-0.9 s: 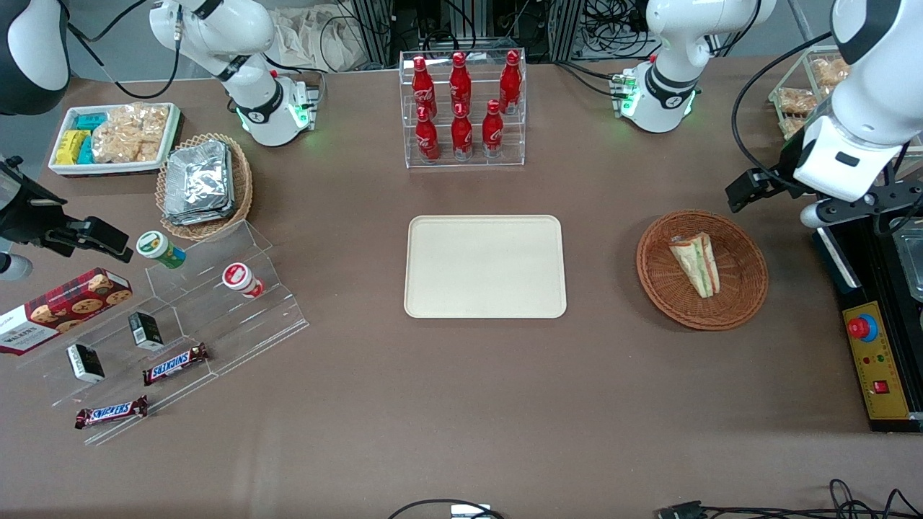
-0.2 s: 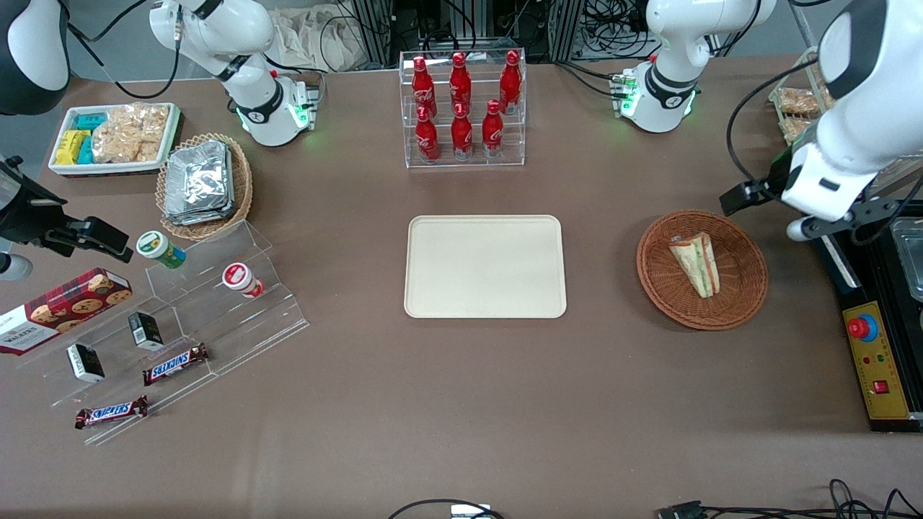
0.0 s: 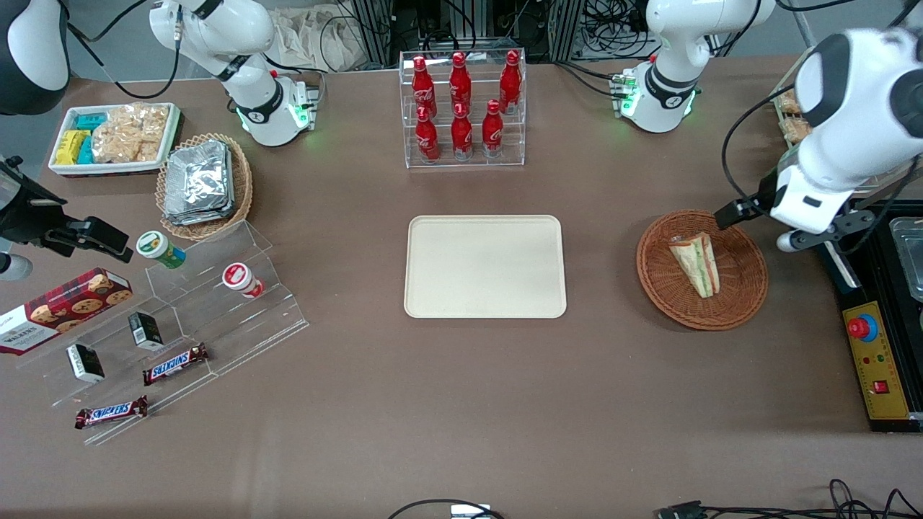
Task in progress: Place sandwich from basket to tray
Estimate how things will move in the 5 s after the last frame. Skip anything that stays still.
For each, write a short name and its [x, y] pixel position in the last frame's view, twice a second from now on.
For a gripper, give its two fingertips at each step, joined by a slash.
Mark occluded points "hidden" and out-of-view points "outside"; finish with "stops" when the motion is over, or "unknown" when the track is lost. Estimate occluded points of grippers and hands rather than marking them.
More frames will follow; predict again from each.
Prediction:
wrapped triangular sandwich: [697, 264] [697, 264] [697, 264] [697, 264] [697, 264] [697, 264] [697, 264] [700, 263] [753, 221] [701, 210] [634, 230]
gripper: [722, 225]/[766, 210] [700, 247]/[736, 234] [692, 256]/[727, 244] [692, 258]/[727, 246] [696, 264]/[732, 252] [689, 262]/[725, 250] [685, 263]/[719, 252] [695, 261]/[709, 257] [753, 216]/[762, 213] [720, 192]/[730, 191] [564, 186]/[573, 186]

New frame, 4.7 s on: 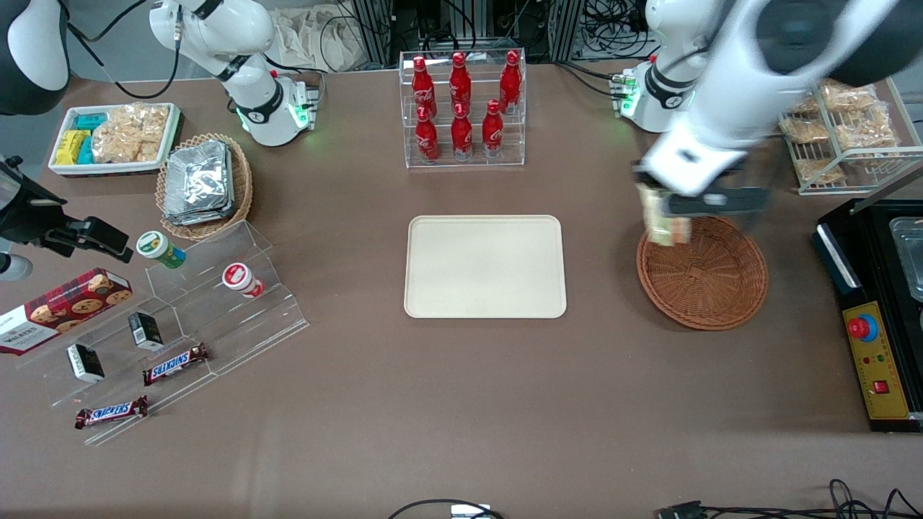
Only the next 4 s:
wrapped triangular sandwich: [663, 213] [620, 238] [576, 263] [546, 280] stops
gripper: [659, 192]/[668, 191] [560, 198]/[569, 198] [550, 255]/[557, 255] [544, 274]/[550, 274] [537, 274]/[555, 274] [535, 270]/[576, 265] [645, 243]/[697, 236] [741, 223]/[796, 216] [766, 208]/[823, 204]

